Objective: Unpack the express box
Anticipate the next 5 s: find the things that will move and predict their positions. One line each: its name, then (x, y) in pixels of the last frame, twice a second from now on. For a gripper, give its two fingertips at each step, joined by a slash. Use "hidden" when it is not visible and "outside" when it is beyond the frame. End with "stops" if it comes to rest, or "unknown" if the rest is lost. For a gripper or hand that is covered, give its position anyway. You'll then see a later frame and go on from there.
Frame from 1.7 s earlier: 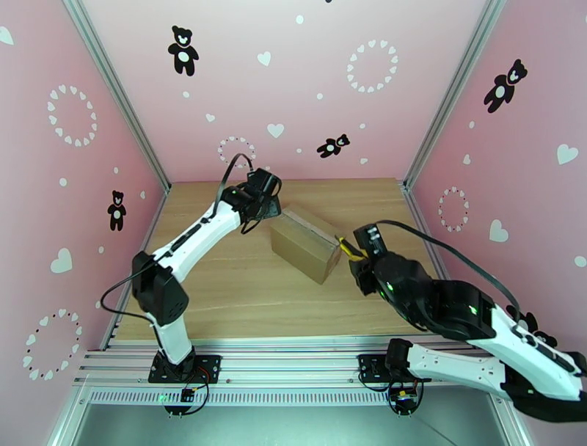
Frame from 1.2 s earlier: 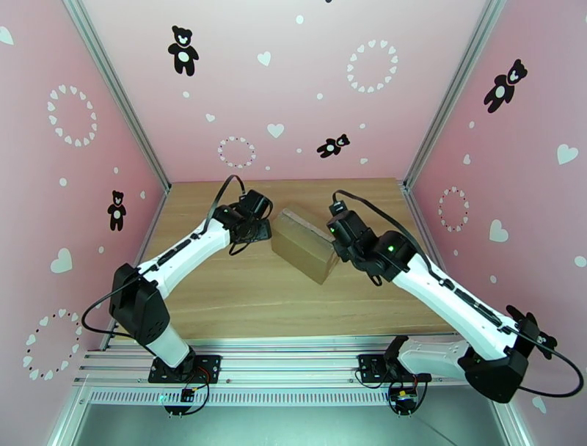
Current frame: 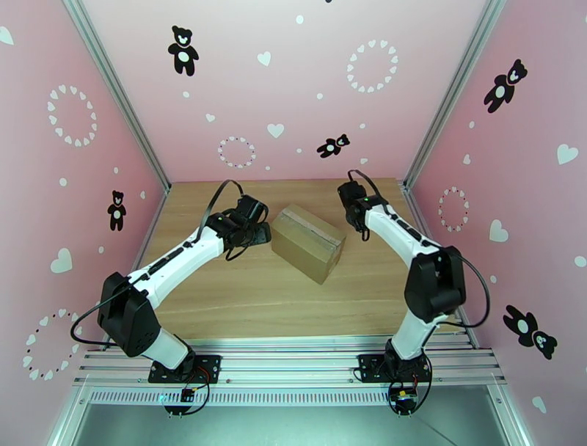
cardboard box: (308, 243) (308, 243) (308, 243) (308, 243) (308, 243) (308, 243) (308, 244) (305, 249) (301, 255) stops
left gripper: (271, 240)/(270, 235) (271, 241)/(270, 236) (270, 242)/(269, 237) (266, 244)/(264, 239) (261, 245)/(259, 240) (263, 246)/(261, 240) (268, 245)/(267, 239) (270, 244)/(270, 239) (275, 244)/(273, 238) (279, 241)/(277, 235) (285, 241)/(283, 236)
right gripper: (349, 222)/(357, 220) (345, 218)/(352, 216) (344, 217)/(351, 215) (345, 217)/(352, 215) (345, 218)/(353, 215) (339, 216)/(343, 212) (328, 217)/(329, 211) (324, 229)/(324, 223) (323, 240)/(323, 234) (323, 244)/(323, 238) (305, 247)/(304, 241)

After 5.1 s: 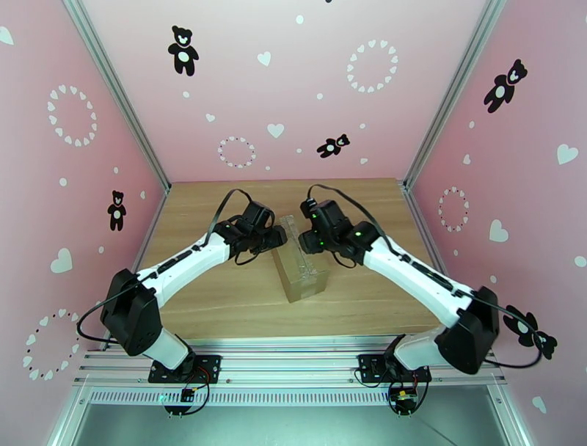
cardboard box: (299, 257) (299, 257) (299, 257) (300, 256) (301, 255) (302, 254) (305, 252) (304, 252) (298, 255) (292, 257) (287, 259)
right gripper: (302, 247)/(301, 241) (299, 253)/(297, 248) (294, 257)/(292, 253) (296, 257)/(294, 252) (301, 256)/(299, 252) (307, 252)/(305, 248) (320, 245)/(318, 240) (329, 243)/(327, 238) (326, 247)/(325, 242) (323, 252)/(322, 246) (320, 254)/(320, 249)

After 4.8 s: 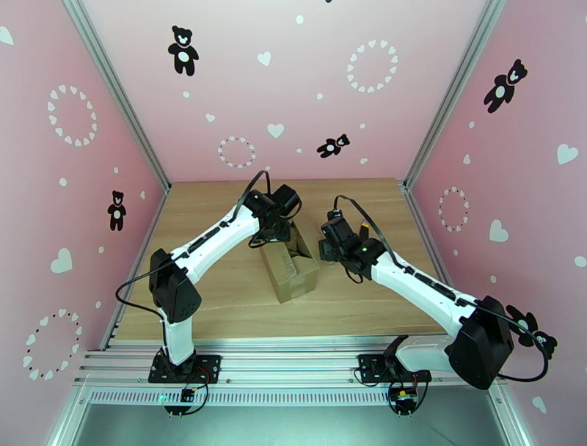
cardboard box: (289, 259) (285, 260) (281, 262) (278, 263) (278, 263) (278, 263) (278, 263) (272, 256) (263, 247) (260, 247) (253, 248)
left gripper: (287, 241)/(286, 238) (278, 245)/(278, 241) (270, 248)/(270, 244) (263, 254)/(263, 251) (265, 252)/(265, 248) (273, 243)/(273, 239) (277, 237)/(277, 233) (271, 234)/(271, 231) (266, 238)/(266, 234) (263, 242)/(263, 239) (256, 248)/(256, 244)
right gripper: (321, 254)/(320, 249) (320, 255)/(319, 249) (318, 255)/(317, 250) (316, 255)/(316, 250) (316, 254)/(316, 248) (313, 281)/(312, 274) (303, 298)/(302, 292) (292, 284)/(291, 279) (283, 270)/(282, 264) (279, 269)/(279, 263) (278, 268)/(277, 263)

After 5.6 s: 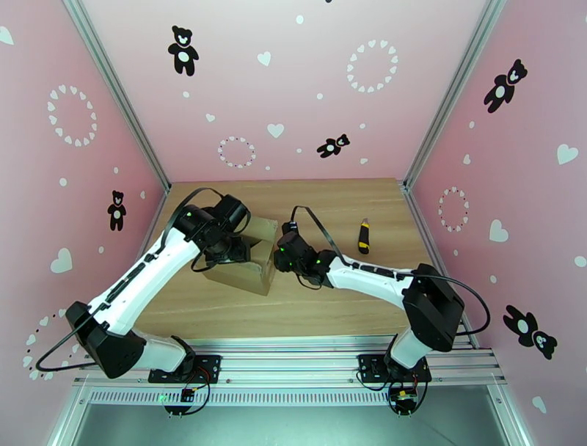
cardboard box: (241, 255) (239, 254) (236, 254) (232, 253) (229, 250) (226, 247) stops
left gripper: (248, 261)/(248, 256) (246, 245)/(246, 240) (247, 239)/(247, 235) (248, 240)/(248, 235) (249, 239)/(249, 234) (246, 233)/(246, 228) (249, 231)/(249, 227) (249, 227)/(249, 222) (241, 219)/(240, 213) (225, 214)/(224, 208) (214, 222)/(213, 217)
right gripper: (275, 263)/(275, 258) (279, 269)/(279, 262) (276, 275)/(276, 269) (268, 283)/(267, 278) (263, 277)/(262, 272) (260, 270)/(259, 264) (263, 259)/(262, 253) (263, 253)/(263, 247) (265, 241)/(265, 235) (258, 231)/(256, 225) (233, 236)/(230, 231)

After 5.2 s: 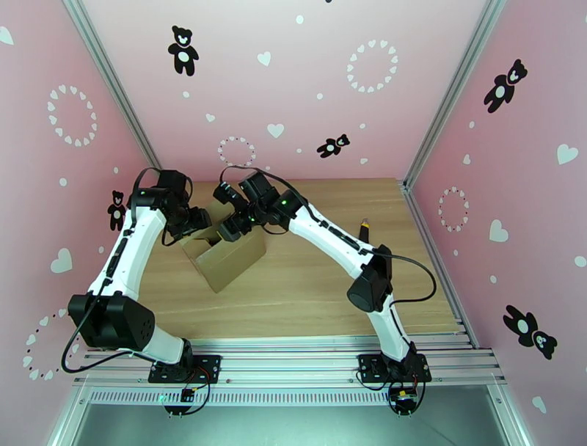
cardboard box: (221, 247) (223, 247) (227, 252) (228, 255) (229, 253) (230, 251) (238, 245) (244, 241) stops
left gripper: (210, 226)/(208, 220) (211, 226)/(209, 220) (213, 227)/(211, 222) (214, 228)/(212, 223) (215, 228)/(213, 223) (216, 228)/(215, 222) (227, 217)/(225, 212) (234, 208)/(233, 202) (231, 201)/(229, 195) (229, 209)/(227, 203) (237, 225)/(235, 220)
right gripper: (223, 239)/(219, 234) (227, 247)/(223, 243) (230, 252)/(226, 248) (238, 261)/(234, 256) (243, 267)/(239, 262) (248, 273)/(244, 267) (246, 275)/(243, 269) (244, 276)/(242, 270) (244, 266)/(241, 260) (251, 247)/(249, 241) (258, 243)/(255, 237)

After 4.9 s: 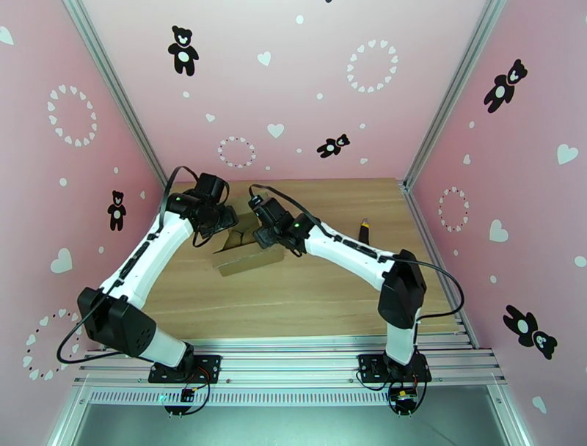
cardboard box: (245, 238) (246, 237) (246, 237) (245, 238) (245, 238) (248, 237) (251, 236) (253, 235) (254, 234) stops
left gripper: (237, 224)/(235, 219) (236, 229)/(234, 224) (234, 232)/(233, 228) (234, 233)/(233, 229) (236, 232)/(235, 228) (227, 239)/(226, 235) (217, 246)/(216, 241) (213, 250)/(212, 246) (217, 251)/(216, 247) (218, 250)/(217, 245) (220, 246)/(219, 241)
right gripper: (259, 243)/(256, 238) (260, 239)/(257, 233) (262, 236)/(260, 230) (264, 233)/(261, 227) (266, 229)/(263, 224) (272, 226)/(270, 221) (278, 223)/(276, 218) (283, 219)/(282, 213) (287, 213)/(287, 207) (293, 213)/(293, 207) (296, 218)/(296, 211)

